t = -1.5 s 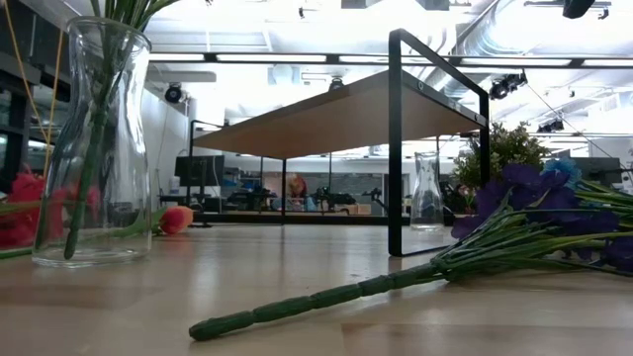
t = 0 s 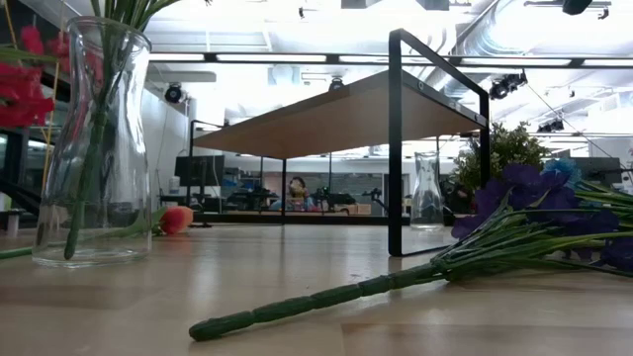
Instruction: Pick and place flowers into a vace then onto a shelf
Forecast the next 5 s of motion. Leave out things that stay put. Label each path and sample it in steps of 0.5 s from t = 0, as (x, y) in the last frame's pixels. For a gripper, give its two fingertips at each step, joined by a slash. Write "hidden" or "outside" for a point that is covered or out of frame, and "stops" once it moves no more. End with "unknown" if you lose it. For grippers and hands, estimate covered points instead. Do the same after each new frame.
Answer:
red flower bunch: (15, 81) (22, 81) (30, 81) (30, 68) (30, 46) (36, 21) (38, 27) (37, 37) (35, 25) (38, 15) hidden
pink flower bunch: (109, 74) (109, 74) (109, 74) (109, 74) (109, 74) (111, 74) (118, 72) (127, 69) stops

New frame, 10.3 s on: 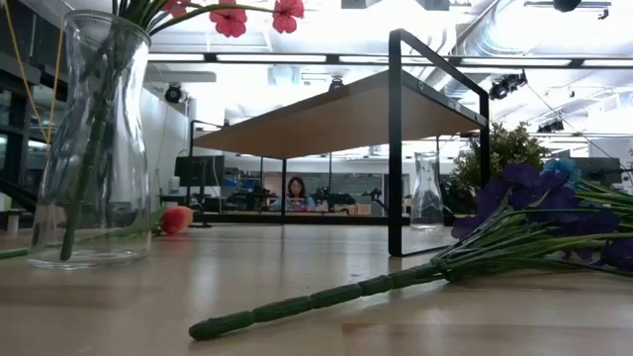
red flower bunch: (119, 15) (127, 16) (133, 18) (127, 25) (125, 30) (116, 54) (111, 64) stops
robot's left gripper: outside (204, 5)/(206, 4) (198, 14)/(201, 12) (192, 23)/(196, 20) (191, 24)/(197, 19) (185, 28)/(204, 15) (163, 38)/(185, 23) (141, 22)/outside outside outside outside

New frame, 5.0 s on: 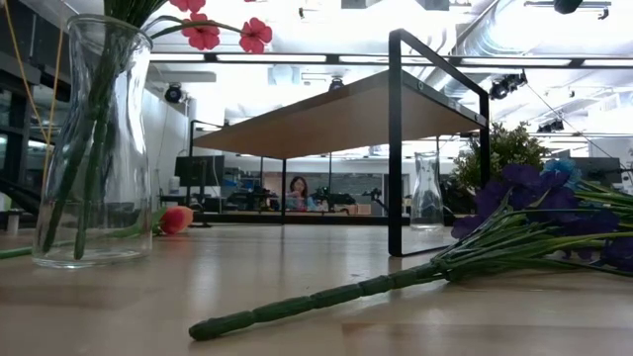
robot's left gripper: outside outside outside outside outside/(11, 190) (28, 221)/(61, 208) (72, 232)/(102, 220) (88, 236)/(117, 225) (88, 236)/(117, 225) (82, 242)/(112, 234) (74, 246)/(105, 239)

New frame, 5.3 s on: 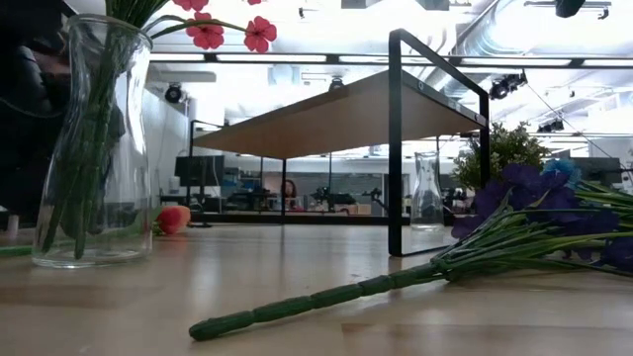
orange-pink tulip: (102, 233) (98, 232) (94, 230) (93, 229) (93, 229) (93, 229) (97, 229) (85, 227) (54, 199) (39, 141) (28, 92)
robot's left gripper: (60, 249)/(91, 244) (79, 242)/(100, 238) (93, 238)/(115, 231) (96, 235)/(118, 228) (89, 252)/(110, 250) (68, 258)/(91, 257) (72, 258)/(73, 258) (49, 249)/(49, 249) outside outside outside

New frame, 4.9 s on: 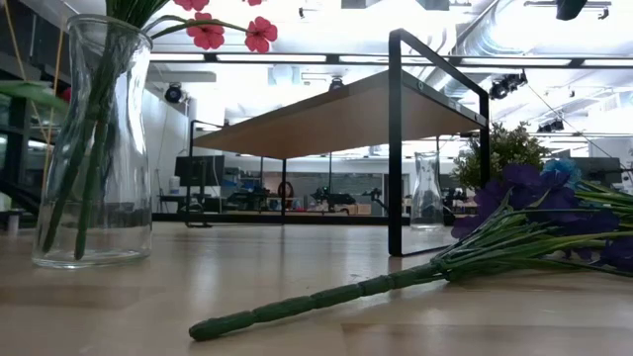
orange-pink tulip: (28, 94) (31, 86) (34, 79) (42, 59) (32, 14) hidden hidden hidden hidden hidden hidden
robot's left gripper: outside outside outside (2, 54)/(2, 54) outside outside outside outside outside outside outside

